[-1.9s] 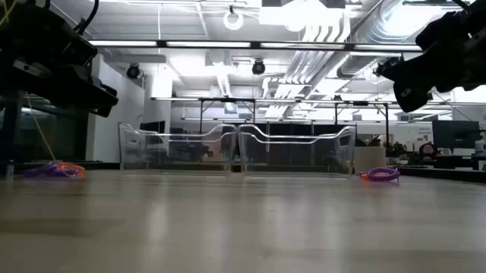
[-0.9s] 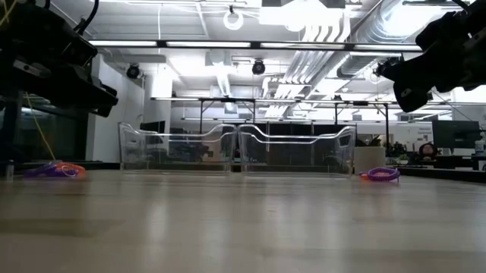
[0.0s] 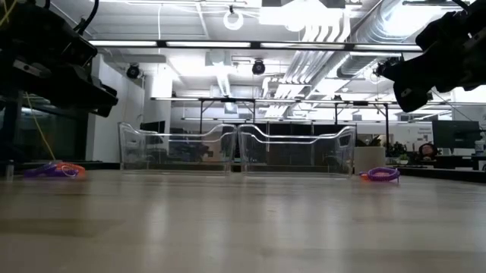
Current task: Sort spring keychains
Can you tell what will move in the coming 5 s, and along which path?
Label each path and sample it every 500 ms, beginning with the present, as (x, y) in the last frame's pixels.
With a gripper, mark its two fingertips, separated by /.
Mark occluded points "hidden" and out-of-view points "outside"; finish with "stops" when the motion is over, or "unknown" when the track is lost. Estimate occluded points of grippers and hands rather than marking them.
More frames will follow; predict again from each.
robot's right gripper: (385, 71)/(385, 71) (385, 71)/(385, 71) (385, 71)/(385, 71) (383, 73)/(383, 73) (387, 66)/(387, 66) (375, 74)/(375, 74) (365, 83)/(365, 83) (400, 139)/(401, 139) (389, 149)/(403, 150) (383, 173)/(400, 173) (386, 179)/(400, 179)

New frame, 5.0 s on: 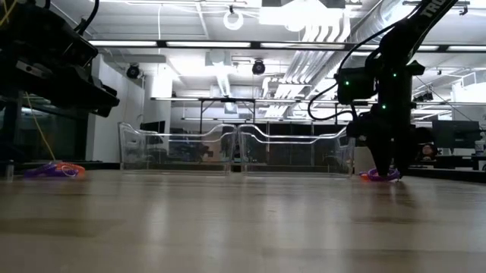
purple spring keychain: (384, 175) (393, 172) (398, 149) (371, 112) (341, 125) (325, 139) (327, 155) (330, 171) stops
robot's right gripper: (386, 179)/(400, 179) (398, 179)/(399, 179) (407, 149)/(407, 149) (371, 109)/(372, 109) (331, 115)/(331, 115) (322, 133)/(326, 135) (359, 114)/(370, 113) (383, 139)/(386, 143) (367, 150)/(370, 154) (378, 166)/(373, 165) (379, 176)/(374, 175)

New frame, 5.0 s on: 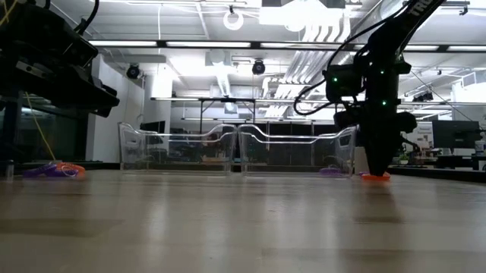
orange spring keychain: (375, 177) (374, 177) (374, 177) (374, 177) (374, 177) (376, 177) (379, 177) (387, 178) (393, 179) (402, 180) (404, 177)
robot's right gripper: (379, 176)/(374, 175) (377, 180)/(375, 179) (377, 162)/(379, 163) (391, 162)/(411, 162) (383, 162)/(404, 163) (377, 174)/(395, 173) (378, 183)/(397, 183) (395, 186)/(415, 186) (404, 189)/(419, 189) (412, 189)/(418, 189) (394, 170)/(394, 170)

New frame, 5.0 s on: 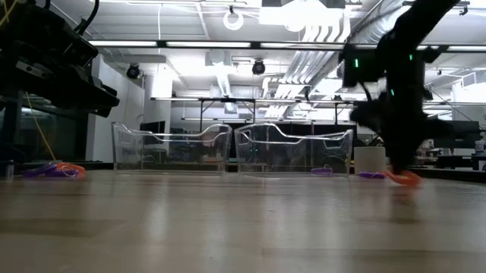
orange spring keychain: (404, 177) (332, 100) (264, 103) (230, 115) (214, 148) (210, 172) stops
robot's right gripper: (394, 170)/(394, 170) (328, 94)/(328, 94) (254, 89)/(254, 89) (226, 104)/(226, 104) (215, 116)/(216, 117) (231, 107)/(236, 108) (305, 103)/(313, 106) (371, 139)/(381, 141) (373, 169)/(380, 167) (364, 175)/(372, 174) (369, 182)/(379, 183)

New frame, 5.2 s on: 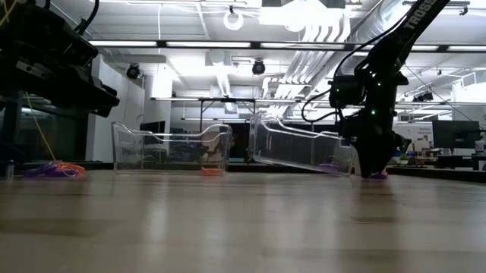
purple spring keychain: (329, 168) (333, 165) (333, 166) (334, 171) (337, 168) (338, 169) (340, 170) stops
robot's right gripper: (370, 182)/(379, 183) (380, 179)/(389, 180) (374, 178)/(383, 179) (367, 171)/(376, 172) (376, 180)/(386, 180) (372, 172)/(381, 172) (382, 174)/(394, 174) (369, 175)/(383, 176) (365, 170)/(378, 172) (361, 174)/(374, 174) (361, 181)/(374, 181)

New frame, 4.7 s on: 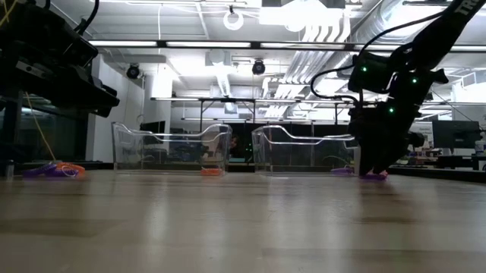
purple spring keychain: (342, 171) (344, 170) (350, 171) (355, 172) stops
purple spring keychain: (372, 177) (379, 178) (386, 179) (390, 179) (394, 179) (399, 180) (407, 180) (395, 166) (367, 142) (340, 119) (324, 135)
clear plastic bin: (311, 151) (312, 151) (317, 151) stops
robot's right gripper: (361, 174)/(374, 174) (366, 184)/(381, 185) (378, 182)/(394, 187) (383, 183)/(399, 186) (390, 184)/(404, 187) (402, 185)/(412, 186) (408, 186)/(409, 186) (420, 178)/(420, 178) (391, 117)/(391, 117) (331, 104)/(331, 104) (313, 134)/(313, 134)

